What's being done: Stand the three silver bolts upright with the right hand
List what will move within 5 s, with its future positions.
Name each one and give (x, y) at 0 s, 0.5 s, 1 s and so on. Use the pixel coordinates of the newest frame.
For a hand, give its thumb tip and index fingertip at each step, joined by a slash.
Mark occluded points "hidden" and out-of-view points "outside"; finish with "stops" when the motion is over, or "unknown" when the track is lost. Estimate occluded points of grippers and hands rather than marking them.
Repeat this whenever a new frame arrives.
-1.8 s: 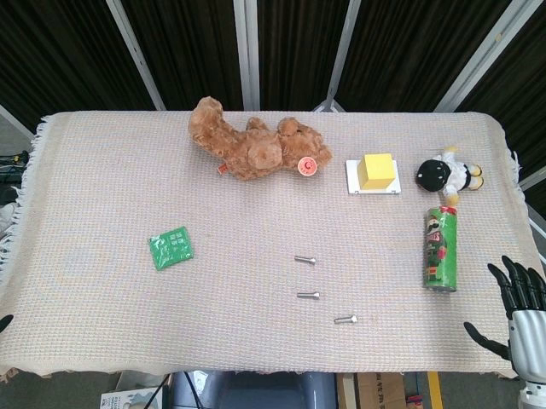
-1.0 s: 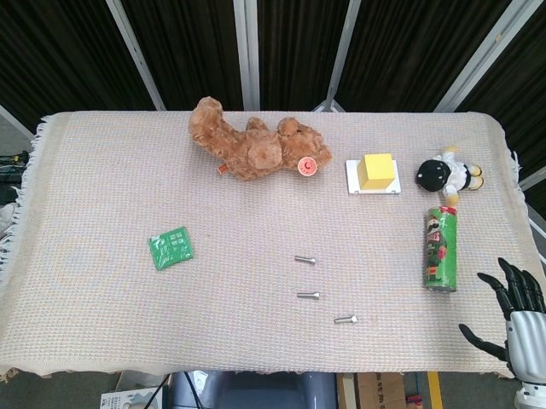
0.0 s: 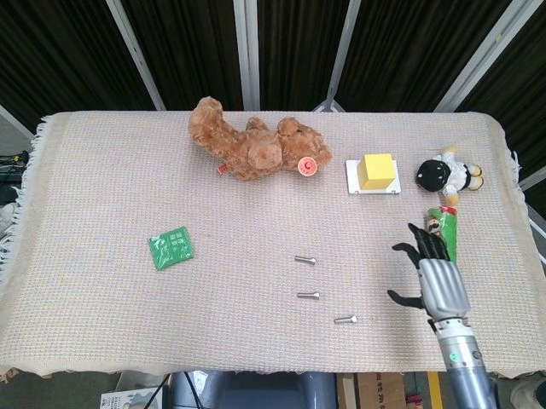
right robot hand: (389, 291)/(393, 248) (307, 272)/(309, 232) (298, 262)/(302, 238) (294, 262)/(298, 245) (294, 263)/(297, 251) (296, 261)/(298, 252) (298, 261)/(300, 253) (300, 260)/(302, 254) (299, 258)/(301, 251) (296, 255)/(299, 248) (295, 253)/(298, 247)

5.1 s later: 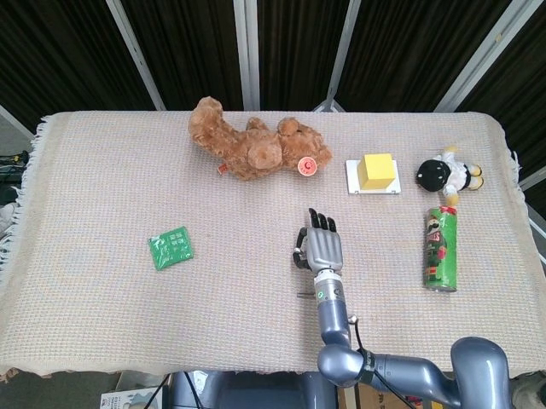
right robot hand: (295, 253)/(298, 247) (296, 253)/(299, 246) (298, 254)/(301, 248) (299, 254)/(301, 248) (297, 254)/(298, 233) (310, 277)/(309, 246) (313, 299)/(311, 265) (308, 309)/(307, 280) (307, 307)/(306, 285) (305, 304)/(305, 286) (304, 301)/(304, 287)

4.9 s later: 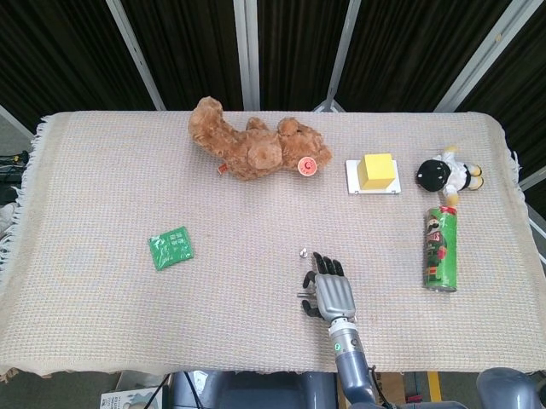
silver bolt: (309, 295) (309, 295) (309, 296) (308, 297) (308, 297) (307, 294) (308, 289) (309, 284) (312, 282) stops
right robot hand: (304, 302)/(305, 286) (303, 301)/(304, 289) (302, 299)/(303, 292) (301, 300)/(303, 293) (301, 299)/(302, 293) (301, 296)/(302, 289) (303, 291)/(304, 284) (306, 287)/(307, 279) (310, 284)/(311, 276) (313, 284)/(314, 277) (314, 286)/(315, 278)

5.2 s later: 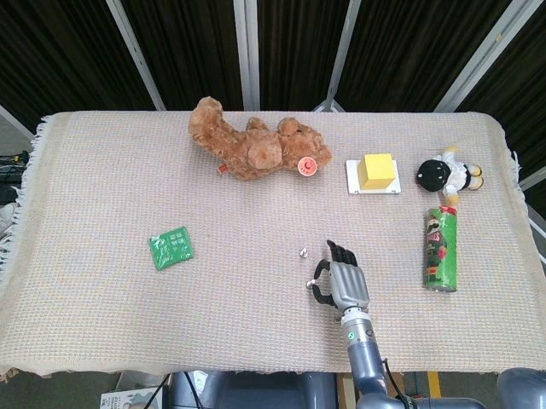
silver bolt: (346, 320) (346, 320) (346, 320) (346, 320) (346, 320) (346, 320) (346, 320) (346, 321) (343, 320) (338, 314) (334, 308)
right robot hand: (315, 286)/(316, 278) (318, 288)/(318, 273) (335, 309)/(334, 293) (339, 325)/(338, 308) (338, 328)/(336, 314) (338, 328)/(337, 318) (339, 327)/(339, 318) (340, 325)/(340, 318) (337, 324)/(338, 316) (331, 316)/(332, 308) (332, 310)/(333, 302)

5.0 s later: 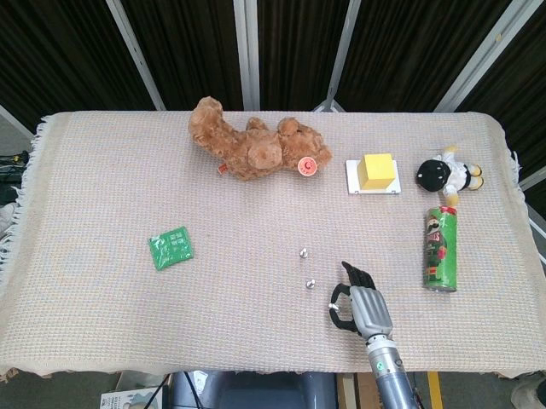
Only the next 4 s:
right robot hand: (332, 310)/(333, 302) (334, 308)/(335, 301) (334, 307)/(336, 299) (335, 306)/(337, 298) (336, 306)/(338, 299) (337, 307)/(338, 300) (338, 308)/(339, 299) (341, 311)/(340, 291) (377, 307)/(383, 266)

